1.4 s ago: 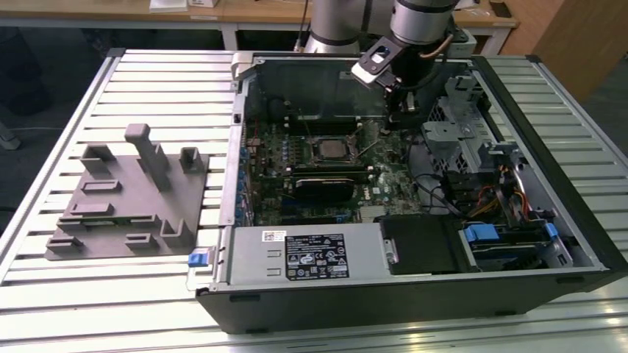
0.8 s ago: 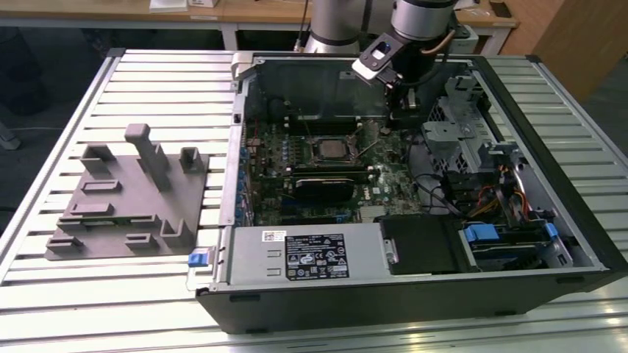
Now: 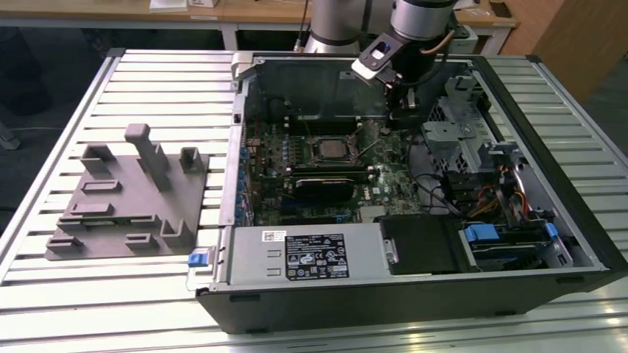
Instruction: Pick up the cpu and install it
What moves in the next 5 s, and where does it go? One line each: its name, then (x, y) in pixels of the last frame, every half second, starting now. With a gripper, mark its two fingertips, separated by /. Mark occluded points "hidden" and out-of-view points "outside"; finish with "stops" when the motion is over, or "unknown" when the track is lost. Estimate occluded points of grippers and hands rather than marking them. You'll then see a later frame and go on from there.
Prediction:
gripper: (390, 128)/(390, 128) (390, 128)/(390, 128) (389, 129)/(389, 129) (389, 129)/(389, 129) (388, 130)/(388, 130) (387, 131)/(387, 131) (386, 132)/(386, 132) (385, 132)/(384, 132) (382, 133)/(382, 132) (379, 133)/(378, 133) (377, 133)/(377, 133)

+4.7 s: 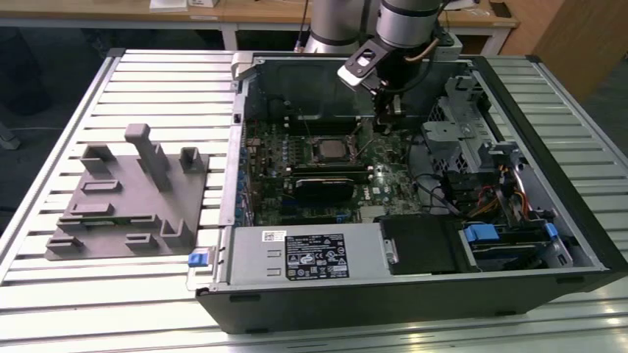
metal CPU socket cover frame: (362, 141) (361, 141) (359, 140) (358, 139) (357, 139) (355, 138) (353, 138) (351, 137) (348, 137) (342, 142) (334, 149)
gripper: (378, 133)/(378, 133) (375, 133)/(375, 133) (374, 134)/(373, 133) (372, 134)/(372, 134) (370, 134)/(370, 134) (369, 134)/(369, 134) (367, 134)/(367, 134) (364, 135)/(364, 134) (361, 135)/(361, 135) (355, 135)/(355, 135) (347, 136)/(347, 136)

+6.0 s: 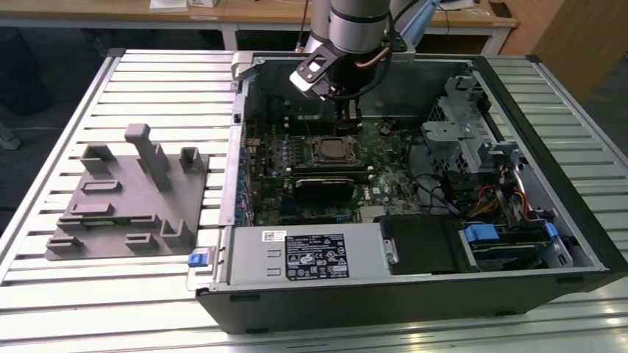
gripper: (341, 137)/(341, 137) (340, 138)/(340, 137) (340, 138)/(340, 138) (340, 137)/(340, 137) (340, 133)/(340, 133) (341, 127)/(341, 127) stops

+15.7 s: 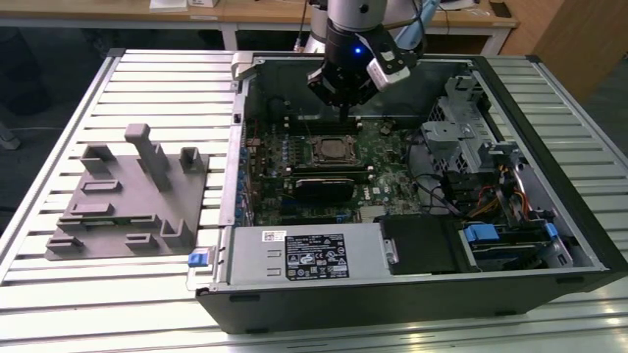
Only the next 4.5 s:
gripper: (342, 123)/(341, 123) (336, 123)/(335, 123) (331, 123)/(331, 123) (328, 124)/(328, 124) (324, 124)/(324, 124) (312, 125)/(312, 125) (305, 125)/(305, 125) (303, 123)/(303, 123) (299, 122)/(299, 122) (298, 121)/(298, 121)

